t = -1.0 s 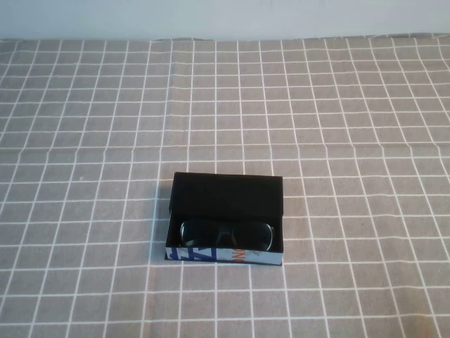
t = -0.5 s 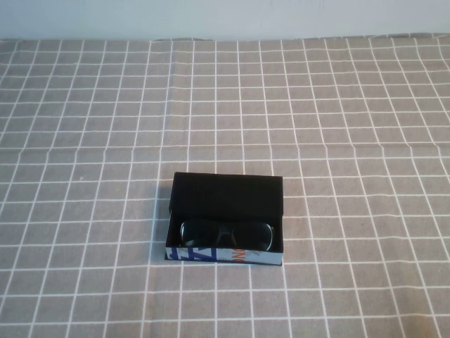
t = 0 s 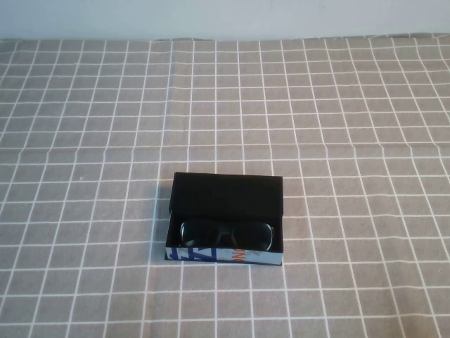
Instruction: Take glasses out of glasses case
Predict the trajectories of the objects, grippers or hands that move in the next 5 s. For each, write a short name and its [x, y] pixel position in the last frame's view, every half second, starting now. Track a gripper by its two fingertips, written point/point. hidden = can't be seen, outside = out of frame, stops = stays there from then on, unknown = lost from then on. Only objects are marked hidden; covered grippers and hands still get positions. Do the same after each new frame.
black sunglasses: [226, 235] [226, 235] [226, 235] [226, 235] [226, 235] [229, 244] [228, 243] [228, 240] [228, 239] [231, 204] [328, 176]
black glasses case with printed front: [226, 218] [226, 218] [226, 218] [226, 218] [226, 218] [227, 227] [227, 227] [227, 225] [227, 224] [229, 222] [229, 213]
robot's right gripper: outside outside outside outside [332, 223]/[332, 223] [226, 239]/[233, 219] [233, 243]/[237, 223] [231, 238]/[234, 219] [233, 245]/[235, 228] [226, 209]/[228, 204] [311, 175]/[315, 173]

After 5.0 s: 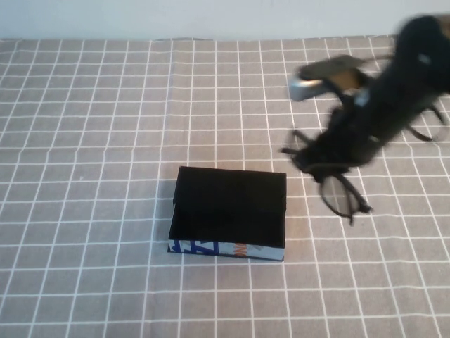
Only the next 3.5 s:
black sunglasses: [328, 176] [350, 232] [342, 243] stops
robot's right gripper: [311, 175]/[315, 173] [347, 224]/[351, 225] [341, 231]/[364, 232] [413, 250]/[413, 249] outside outside outside outside

